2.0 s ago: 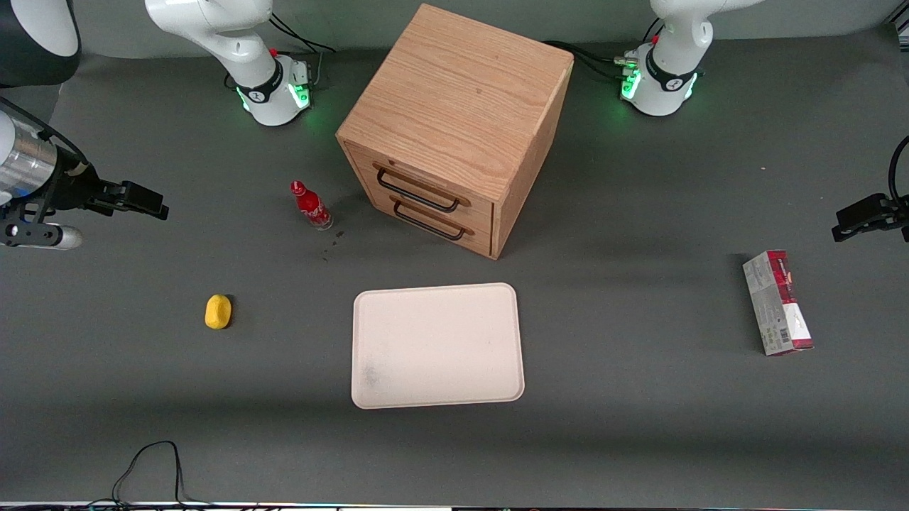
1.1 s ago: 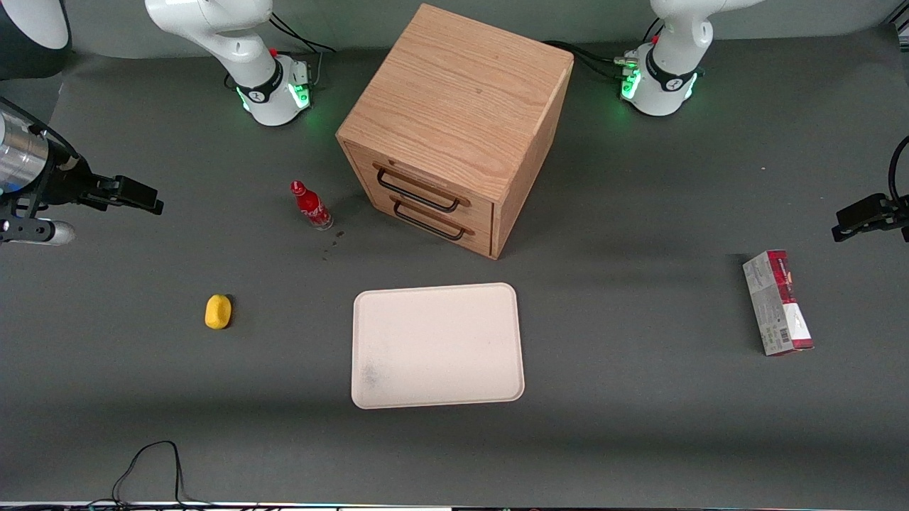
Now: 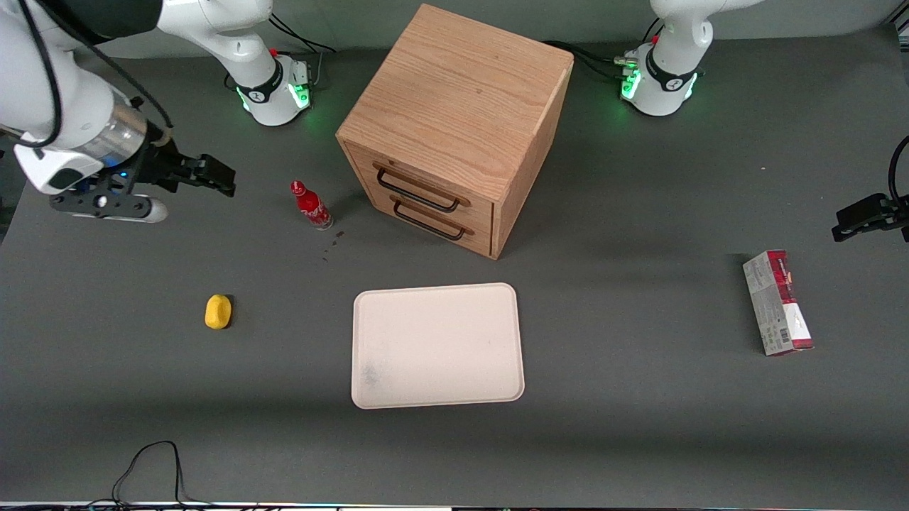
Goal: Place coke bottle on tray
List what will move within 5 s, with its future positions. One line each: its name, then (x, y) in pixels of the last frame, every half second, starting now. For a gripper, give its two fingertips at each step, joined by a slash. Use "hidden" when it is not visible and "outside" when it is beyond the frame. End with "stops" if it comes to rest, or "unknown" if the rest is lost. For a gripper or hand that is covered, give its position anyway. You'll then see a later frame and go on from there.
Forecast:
red coke bottle: (311, 206) (311, 206) (311, 206) (311, 206) (311, 206) (311, 206) (311, 206) (311, 206) (303, 204) (293, 202) (283, 200)
gripper: (177, 188)/(229, 192) (200, 170)/(252, 175) (230, 158)/(278, 161) (257, 183)/(300, 184) (268, 193)/(308, 195) (276, 193)/(315, 193) (278, 194)/(317, 194) (282, 193)/(317, 193) (294, 194)/(307, 194) (292, 190)/(305, 190) (264, 184)/(278, 184)

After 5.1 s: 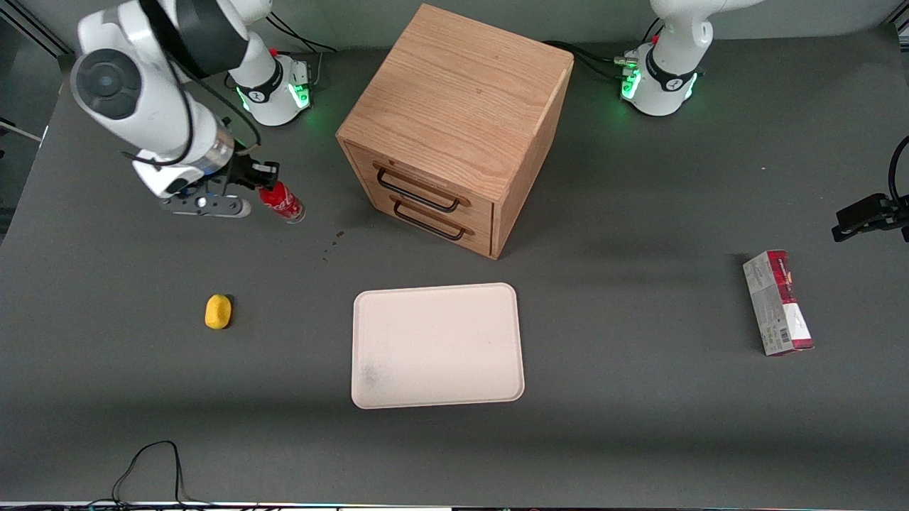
red coke bottle: (281, 200) (269, 228) (258, 256) (301, 296) (343, 319) (355, 358) (359, 372) stops
gripper: (256, 185)/(271, 186) (227, 206)/(244, 208) (220, 245)/(237, 247) (275, 289)/(290, 293) (321, 311)/(336, 315) (333, 351)/(347, 355) (337, 362)/(350, 367) (338, 362)/(352, 367) (328, 359)/(360, 371) (323, 357)/(363, 372) (315, 349)/(356, 365)

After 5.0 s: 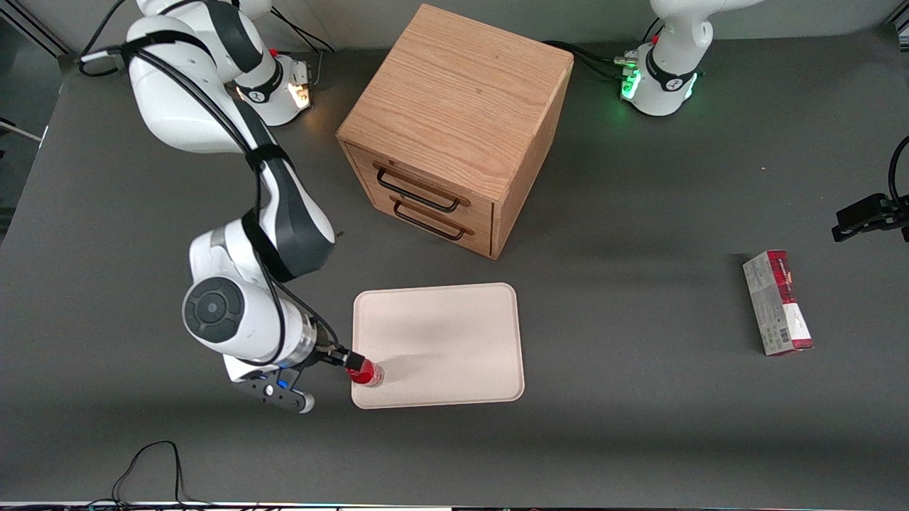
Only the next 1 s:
gripper: (314, 348)/(356, 363) (254, 304)/(301, 312) (145, 228)/(194, 226)

